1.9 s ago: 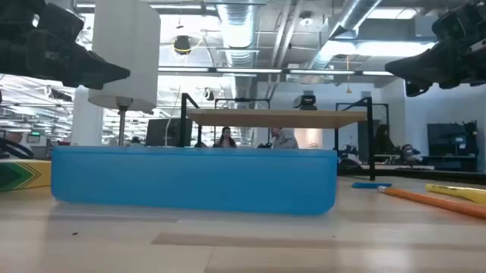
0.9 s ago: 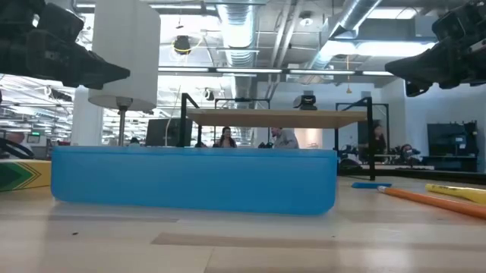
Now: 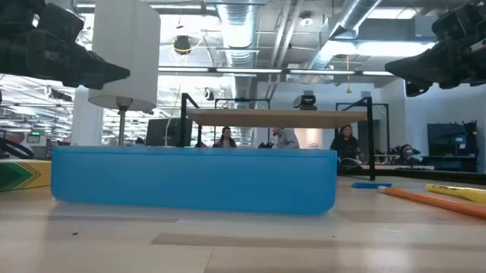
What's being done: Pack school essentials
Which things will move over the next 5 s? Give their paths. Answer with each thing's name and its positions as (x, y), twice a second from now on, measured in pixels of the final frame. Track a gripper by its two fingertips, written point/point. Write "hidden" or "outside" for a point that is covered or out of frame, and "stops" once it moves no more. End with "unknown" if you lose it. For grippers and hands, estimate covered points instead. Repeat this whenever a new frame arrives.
yellow marker: (469, 193) (469, 193) (469, 193) (469, 193) (469, 193) (469, 193) (469, 193) (469, 193) (469, 193) (462, 193) (447, 191)
orange pencil: (446, 204) (446, 204) (446, 204) (446, 204) (446, 204) (446, 204) (446, 204) (446, 204) (446, 204) (446, 204) (420, 215)
robot's right gripper: (387, 71)/(386, 71) (387, 71)/(386, 72) (387, 71)/(386, 72) (387, 71)/(386, 72) (382, 66)/(381, 66) (382, 50)/(381, 51) (377, 52)/(376, 53) (419, 121)/(418, 122) (478, 144)/(475, 159) (469, 183)/(472, 191) (484, 219)/outside

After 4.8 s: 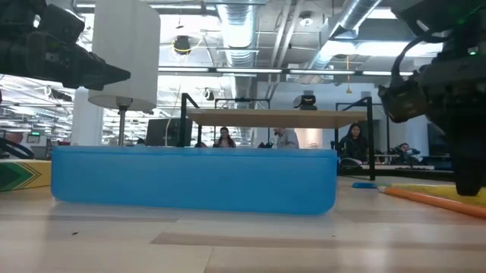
yellow marker: (451, 193) (441, 188) (428, 148) (319, 94) (231, 105) hidden hidden hidden hidden hidden hidden
orange pencil: (446, 204) (381, 232) (355, 243) stops
robot's left gripper: (128, 77)/(128, 77) (128, 77)/(128, 77) (128, 77)/(128, 77) (128, 77)/(128, 77) (128, 77)/(128, 77) (128, 77)/(128, 77) (129, 78)/(129, 78) (128, 78)/(128, 78) (127, 77)/(127, 77) (120, 78)/(120, 78) (107, 117)/(99, 114)
robot's right gripper: (478, 218)/(483, 220) outside (479, 160)/(479, 161) (340, 89)/(340, 92) (257, 146)/(257, 149) (257, 150)/(258, 160) (239, 68)/(240, 85) outside outside outside outside

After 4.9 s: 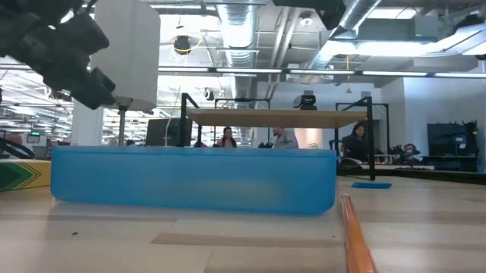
green and yellow crayon box: (18, 174) (18, 174) (18, 174) (15, 174) (3, 173) stops
pale green pen: hidden hidden hidden hidden (60, 181) (112, 167) (163, 152) hidden hidden hidden hidden
robot's left gripper: (111, 106)/(107, 103) (96, 133)/(77, 134) (74, 191)/(47, 196) (57, 201)/(46, 203) (61, 185)/(61, 185) (75, 140)/(75, 140) (193, 101)/(193, 101) (240, 148)/(235, 149) (252, 80)/(242, 75) (212, 9)/outside (153, 13)/outside
robot's right gripper: outside/(273, 0) outside/(273, 0) outside/(274, 2) outside/(274, 2) outside outside outside outside outside outside (339, 30)/(324, 49)

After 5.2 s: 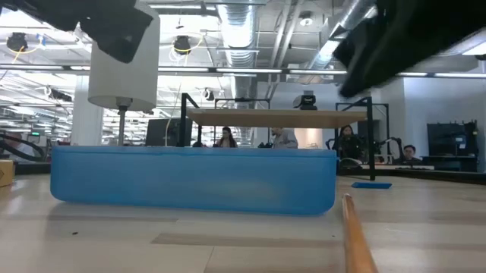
blue plastic pencil box: (194, 180) (194, 180) (194, 180) (194, 180) (194, 174) (194, 169) (194, 175) (194, 180) stops
orange pencil: (356, 243) (358, 243) (356, 243) (319, 238) (316, 223) (325, 210) (354, 219) (378, 226) (379, 227) (377, 226) (395, 221)
robot's right gripper: (362, 88)/(340, 101) (372, 188)/(341, 178) (374, 207)/(337, 195) (391, 223)/(353, 209) (416, 234)/(395, 226) (437, 219)/(435, 218) (476, 204)/(475, 204) outside/(483, 190) outside/(449, 223) outside/(466, 258) (484, 246)/(484, 245)

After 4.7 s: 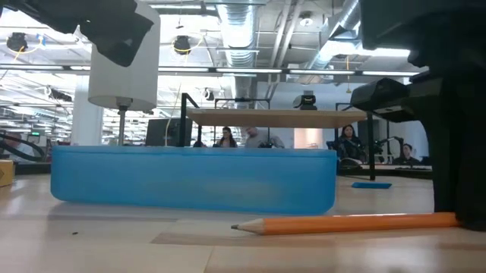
orange pencil: (372, 223) (410, 220) (395, 220) (395, 220) (396, 219) (396, 219) (396, 219) (394, 218) (386, 214) (377, 221) (368, 228)
robot's right gripper: (484, 266)/(481, 263) outside (465, 177)/(465, 177) outside outside outside outside outside outside outside outside

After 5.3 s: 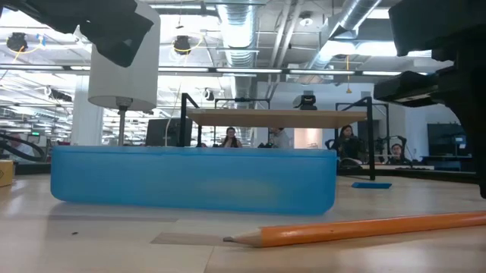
orange pencil: (367, 229) (367, 229) (367, 229) (366, 222) (361, 218) (337, 231) (311, 235) (302, 230) (301, 231) (305, 231) (347, 220)
robot's left gripper: (149, 26)/(135, 12) (149, 26)/(135, 12) (149, 27)/(134, 13) (149, 26)/(135, 11) (150, 24)/(136, 9) (151, 20)/(136, 5) (157, 4)/outside outside (164, 12)/outside (164, 16)/outside (163, 17)/outside
robot's right gripper: outside outside outside/(478, 239) outside outside outside (434, 105)/(431, 105) (303, 111)/(260, 115) (325, 256)/(272, 229) outside (320, 225)/(319, 225)

